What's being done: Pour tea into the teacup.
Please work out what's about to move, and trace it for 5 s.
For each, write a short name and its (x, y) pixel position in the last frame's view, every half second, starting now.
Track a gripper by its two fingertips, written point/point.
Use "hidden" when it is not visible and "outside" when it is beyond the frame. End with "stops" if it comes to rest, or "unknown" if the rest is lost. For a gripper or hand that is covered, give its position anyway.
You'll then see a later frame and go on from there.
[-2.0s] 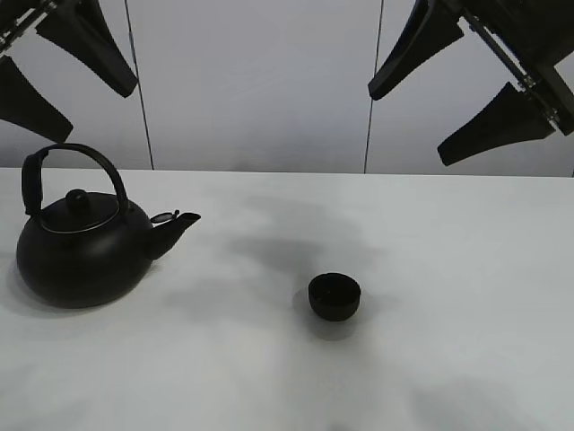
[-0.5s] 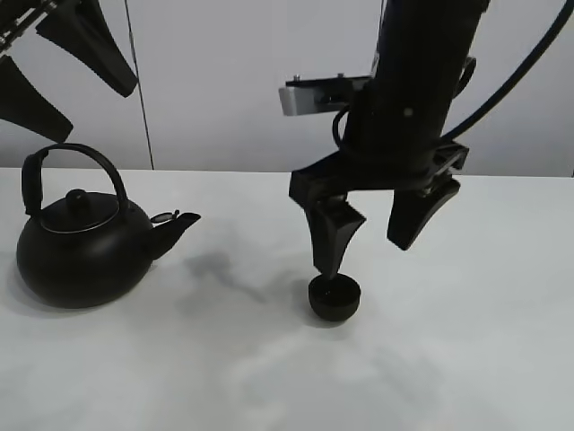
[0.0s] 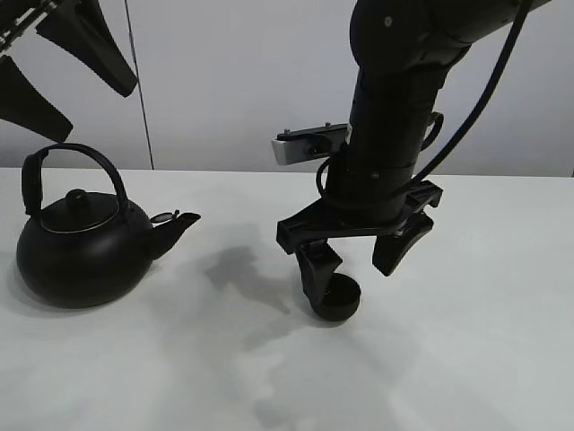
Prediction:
small black teacup: (335, 297) (334, 297) (331, 296) (291, 276) (255, 260) (260, 274) (252, 277) stops
right gripper: (316, 304)/(384, 274) (308, 322)/(375, 295) (311, 316)/(361, 299) (269, 296)/(321, 281) (231, 279)/(284, 265) (239, 295)/(289, 278) (230, 298)/(282, 282) (235, 267)/(295, 249) (378, 153)/(437, 144) outside outside

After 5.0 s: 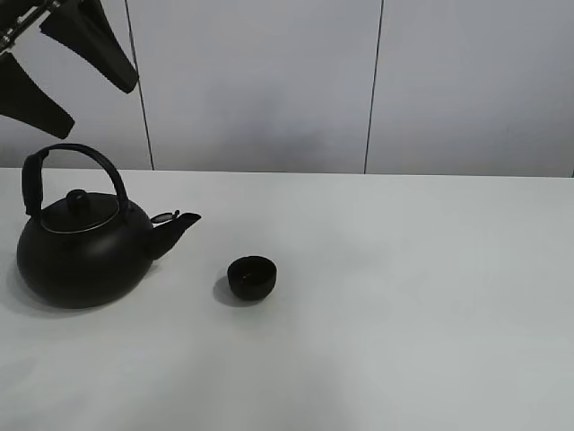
left gripper: (133, 87)/(69, 133) (133, 87)/(69, 133) (133, 87)/(69, 133) (133, 87)/(69, 133) (127, 85)/(63, 126) (104, 80)/(37, 102) (86, 75)/(18, 84) outside outside outside outside

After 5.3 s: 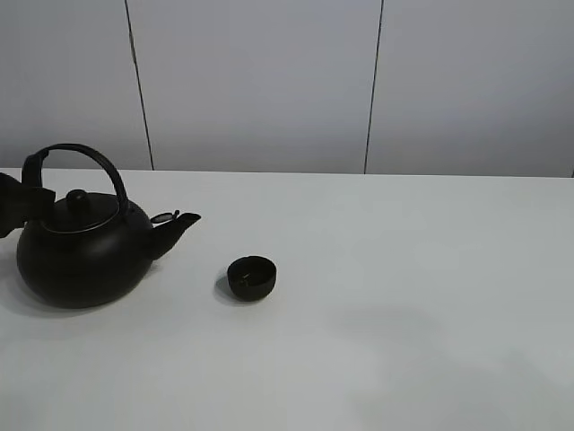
black teapot: (91, 241) (91, 241) (87, 242) (72, 230) (100, 183) (130, 194) (133, 216) (134, 222) (130, 222) (133, 224) (128, 222)
left gripper: (52, 195)/(48, 205) (57, 190)/(48, 210) (55, 188)/(43, 217) (44, 170)/(31, 194) (67, 125)/(56, 139) (96, 132)/(98, 152) (104, 152)/(114, 181) (110, 157)/(118, 191) (109, 157)/(117, 194) (114, 158)/(121, 199) (112, 155)/(116, 199)

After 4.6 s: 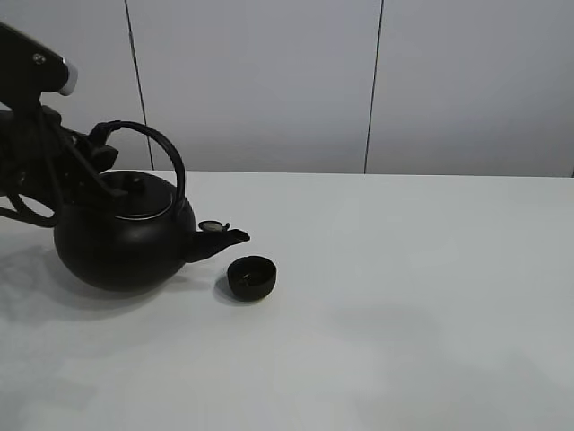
black teapot: (134, 224) (128, 222) (124, 221) (122, 224) (138, 216) (116, 204) (81, 227) (72, 243) (71, 255) (73, 245) (77, 251)
left gripper: (115, 158)/(121, 199) (112, 155)/(115, 199) (111, 155)/(114, 202) (111, 157)/(113, 206) (109, 156)/(120, 186) (77, 150)/(83, 173) (44, 169)/(49, 199) (36, 182)/(41, 218) (33, 192)/(32, 229) (29, 186)/(42, 214) (36, 192)/(43, 226)

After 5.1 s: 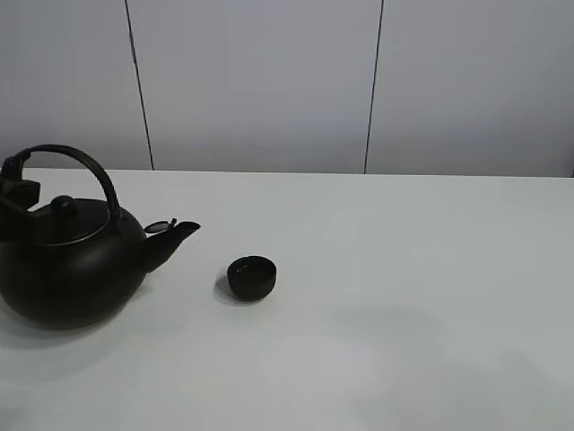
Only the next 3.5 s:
black teapot: (78, 252) (83, 266) stops
left gripper: (38, 193)/(43, 228) (43, 209)/(53, 244) (37, 207)/(34, 241) outside outside outside outside outside

